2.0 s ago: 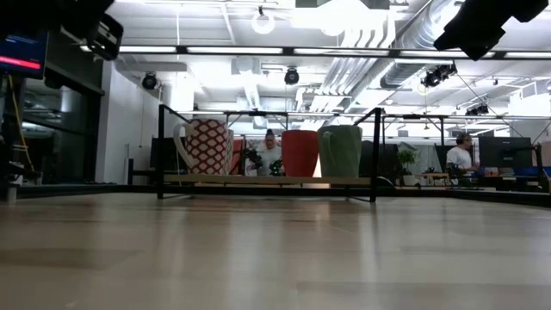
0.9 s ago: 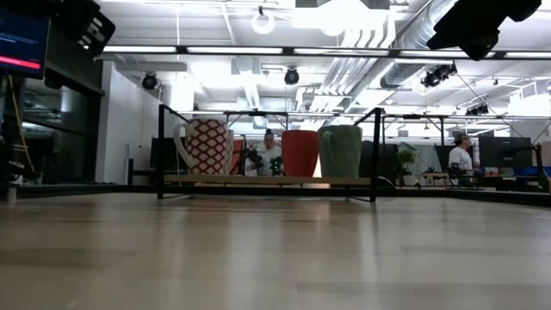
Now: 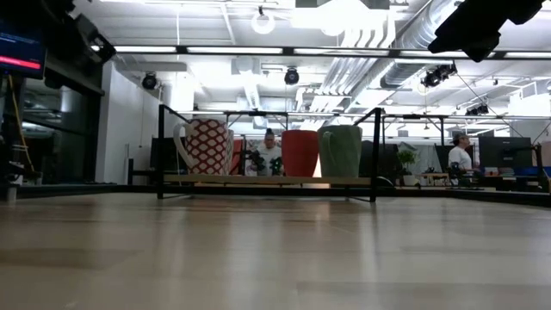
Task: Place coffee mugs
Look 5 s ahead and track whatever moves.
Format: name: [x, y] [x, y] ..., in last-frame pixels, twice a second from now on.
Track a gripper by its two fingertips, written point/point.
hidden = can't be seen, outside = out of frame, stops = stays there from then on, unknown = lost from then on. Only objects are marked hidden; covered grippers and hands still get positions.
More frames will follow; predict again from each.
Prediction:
blue and white mug: hidden hidden hidden hidden hidden hidden hidden [152, 63] [220, 63] [246, 93] [253, 121]
robot's left gripper: [84, 51]/[51, 24] [24, 79]/outside outside outside outside outside [26, 156]/[26, 156] [169, 79]/[169, 79] [231, 70]/[231, 70] [253, 99]/[253, 99] [256, 126]/[256, 126]

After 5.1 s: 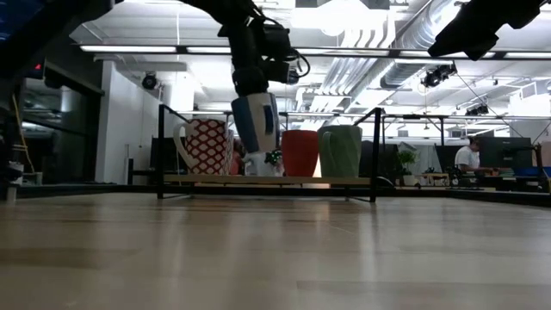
blue and white mug: [256, 123] [263, 123] [259, 133] [255, 141] [254, 144] [256, 148] stops
robot's left gripper: [260, 127]/[260, 127] [265, 127]/[265, 127] [259, 131]/[259, 131] [257, 142]/[257, 142] [256, 145]/[256, 145] [256, 147]/[257, 147] [256, 146]/[257, 146] [256, 109]/[257, 107] [223, 44]/[223, 36] [152, 65]/[149, 56] [126, 88]/[118, 78]
robot's right gripper: [438, 44]/[432, 53] [438, 44]/[432, 53] [441, 43]/[434, 53] [440, 43]/[434, 52] [440, 43]/[434, 52] [441, 43]/[434, 52] [446, 42]/[438, 52] [443, 43]/[436, 52] [402, 53]/[399, 58] [359, 23]/[360, 28] [325, 20]/[328, 26]

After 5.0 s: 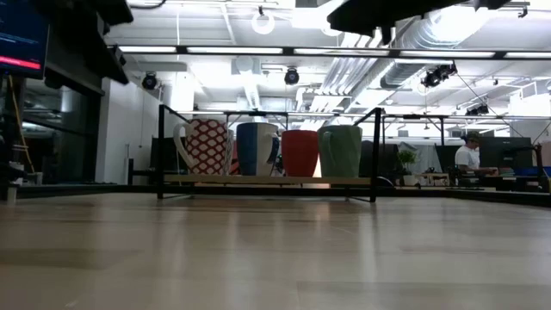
robot's left gripper: [126, 88]/[118, 78] [154, 86]/[143, 70] [182, 66]/[170, 50] [188, 99]/[177, 83] [188, 101]/[176, 85] [185, 105]/[174, 90] stops
robot's right gripper: [325, 20]/[328, 26] [261, 48]/[265, 52] [246, 65]/[249, 69] [246, 95]/[248, 98] [247, 106]/[249, 109] [254, 124]/[257, 127] [254, 141]/[256, 143] [256, 142]/[258, 143] [257, 141]/[259, 142] [257, 140]/[259, 141] [251, 138]/[253, 139]

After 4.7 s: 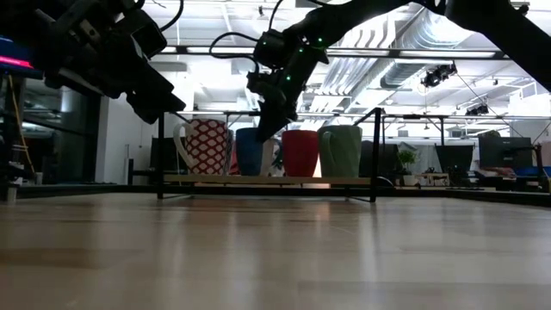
robot's left gripper: [184, 107]/[173, 92] [184, 107]/[173, 92] [184, 107]/[173, 92] [184, 107]/[173, 92] [184, 107]/[173, 92] [184, 107]/[173, 92] [184, 107]/[173, 92] [184, 107]/[173, 92] [184, 107]/[173, 92] [183, 110]/[171, 95] [146, 107]/[131, 87]
robot's right gripper: [257, 141]/[260, 142] [249, 137]/[251, 138] [249, 136]/[249, 136] [253, 138]/[253, 138] [256, 139]/[256, 139] [258, 140]/[258, 140] [258, 139]/[258, 139] [257, 139]/[257, 139] [257, 141]/[257, 141] [323, 59]/[323, 59] [417, 9]/[417, 9]

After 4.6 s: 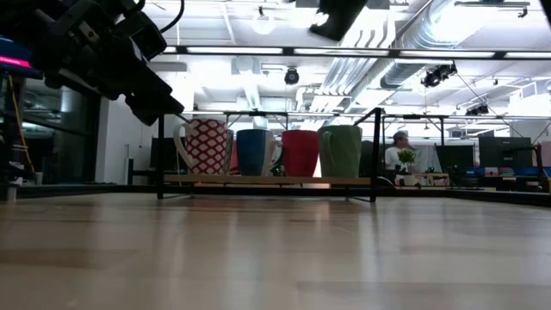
white mug with lettering: hidden hidden hidden hidden hidden hidden hidden hidden hidden [355, 88] [285, 84]
robot's left gripper: [183, 110]/[171, 95] [130, 95]/[116, 76] [87, 92]/[73, 74] outside outside outside outside outside outside [84, 32]/[35, 6] [107, 32]/[84, 23]
robot's right gripper: [338, 41]/[338, 41] [434, 16]/[434, 16] [448, 77]/[448, 77] outside outside outside outside outside [522, 185]/[522, 185] [319, 106]/[319, 106] [279, 99]/[279, 99]

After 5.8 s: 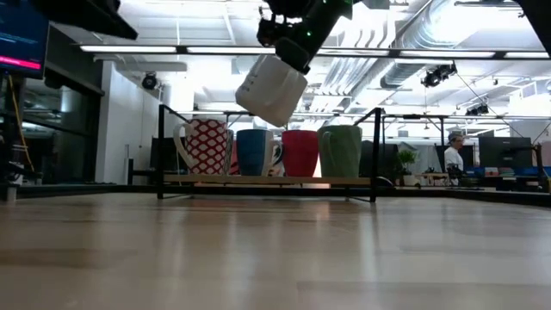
white mug with lettering: [271, 90] [278, 105] [285, 116] [284, 112] [281, 124] [282, 129] [282, 132] [283, 137] [284, 146] [283, 152] [283, 152]
robot's left gripper: [137, 36]/[124, 32] [143, 64]/[127, 55] [165, 68]/[155, 54] [172, 83]/[165, 70] stops
robot's right gripper: [264, 101]/[264, 101] [271, 107]/[271, 107] [281, 131]/[281, 131] [275, 113]/[275, 113] [279, 137]/[279, 137] [279, 141]/[279, 141] [281, 141]/[281, 141] [285, 147]/[285, 147] [292, 152]/[292, 152] stops

